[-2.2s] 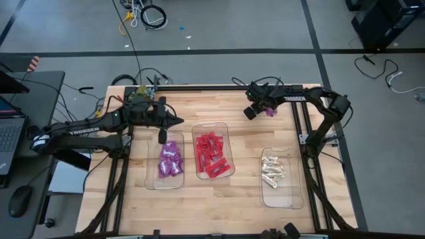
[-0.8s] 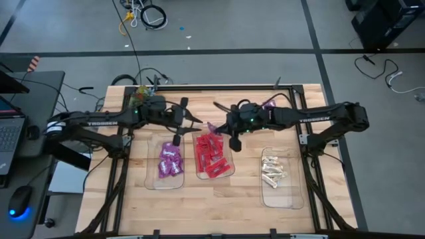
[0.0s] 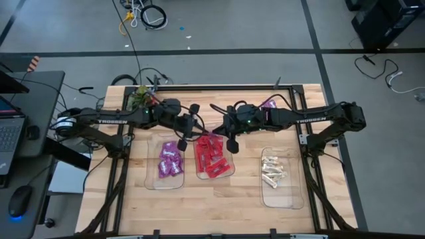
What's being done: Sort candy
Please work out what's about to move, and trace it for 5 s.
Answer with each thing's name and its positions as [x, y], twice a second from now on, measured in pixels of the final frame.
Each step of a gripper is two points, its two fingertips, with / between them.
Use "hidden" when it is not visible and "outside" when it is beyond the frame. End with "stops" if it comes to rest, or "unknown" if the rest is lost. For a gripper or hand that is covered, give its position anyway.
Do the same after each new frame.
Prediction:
purple wrapped candy: [209, 134] [207, 135] hidden hidden hidden hidden [159, 167] stops
purple wrapped candy: [269, 105] [269, 105] hidden hidden hidden hidden hidden hidden hidden [252, 110] [249, 110]
robot's left gripper: [209, 132]/[208, 134] [198, 133]/[198, 133] [167, 160]/[167, 160] [164, 163]/[164, 164] [172, 152]/[171, 158] [184, 151]/[184, 152] [183, 147]/[183, 147] [187, 138]/[187, 138] [183, 127]/[183, 127] [181, 130]/[181, 130] [181, 130]/[181, 130]
robot's right gripper: [213, 133]/[213, 133] [221, 117]/[222, 114] [226, 112]/[228, 107] [231, 108]/[234, 103] [244, 105]/[250, 98] [262, 112]/[269, 107] [270, 114]/[276, 111] [269, 115]/[269, 115] [243, 113]/[243, 113] [254, 116]/[258, 113] [253, 117]/[259, 114]

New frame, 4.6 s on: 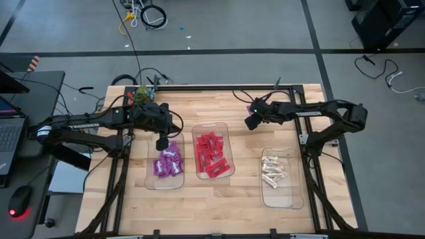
purple wrapped candy: [252, 110] [249, 110] [243, 113] [234, 119] [226, 126] [211, 136] [194, 147] [173, 147] [172, 151] [174, 151] [177, 148]
clear tray of pale gold candies: [282, 178] [282, 178] [282, 178] [282, 178] [282, 178] [282, 178] [282, 178] [282, 178] [282, 178] [282, 178] [274, 168]
robot's left gripper: [181, 130]/[181, 130] [181, 130]/[181, 130] [193, 126]/[193, 126] [216, 123]/[215, 128] [222, 126]/[221, 131] [219, 126]/[219, 126] [196, 136]/[196, 136] [170, 154]/[170, 154] [170, 149]/[170, 153] [176, 145]/[176, 145] [182, 138]/[182, 138]
robot's right gripper: [254, 117]/[259, 113] [254, 116]/[257, 114] [244, 117]/[244, 117] [232, 128]/[232, 128] [231, 130]/[231, 130] [231, 125]/[232, 123] [236, 118]/[240, 111] [234, 120]/[238, 113] [236, 120]/[239, 113] [258, 147]/[258, 147] [266, 156]/[266, 156]

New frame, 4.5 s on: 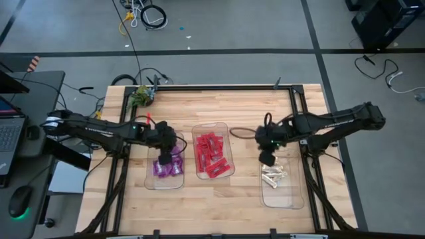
purple wrapped candy: [159, 167] [162, 164] [166, 161] [169, 158] stops
purple wrapped candy: [174, 151] [177, 148] [180, 145] [182, 142] stops
clear tray of purple candies: [165, 161] [169, 157] [173, 154] [177, 151] stops
clear tray of pale gold candies: [282, 178] [274, 168] [266, 158] [260, 150] [259, 149] [257, 148] [255, 146] stops
robot's left gripper: [176, 145]/[176, 145] [182, 138]/[182, 138] [189, 134]/[189, 134] [196, 127]/[196, 127] [194, 130]/[194, 130] [194, 126]/[194, 126] [192, 121]/[192, 121] [187, 128]/[187, 128] [186, 129]/[186, 129] [189, 131]/[189, 131] [190, 126]/[190, 126]
robot's right gripper: [258, 147]/[258, 147] [266, 156]/[266, 156] [252, 138]/[252, 138] [243, 126]/[243, 126] [242, 134]/[242, 134] [237, 130]/[237, 130] [239, 125]/[239, 125] [281, 149]/[281, 149] [275, 162]/[275, 162] [272, 151]/[272, 151] [247, 135]/[247, 135]

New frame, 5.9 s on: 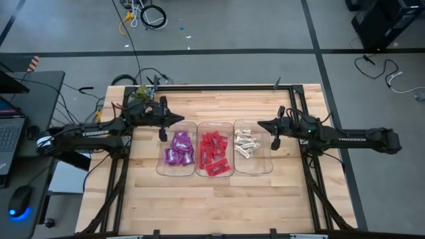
robot's left gripper: [185, 118]/[185, 118] [171, 116]/[171, 116] [168, 118]/[168, 118] [165, 125]/[165, 125] [166, 126]/[166, 126] [166, 126]/[166, 127] [166, 126]/[166, 126] stops
robot's right gripper: [257, 123]/[257, 123] [265, 122]/[265, 122] [267, 124]/[267, 124] [265, 130]/[265, 130] [265, 129]/[265, 129] [265, 129]/[265, 129] [265, 130]/[265, 129] [265, 129]/[265, 129] [264, 127]/[264, 127] [266, 121]/[266, 121] [265, 122]/[265, 122]

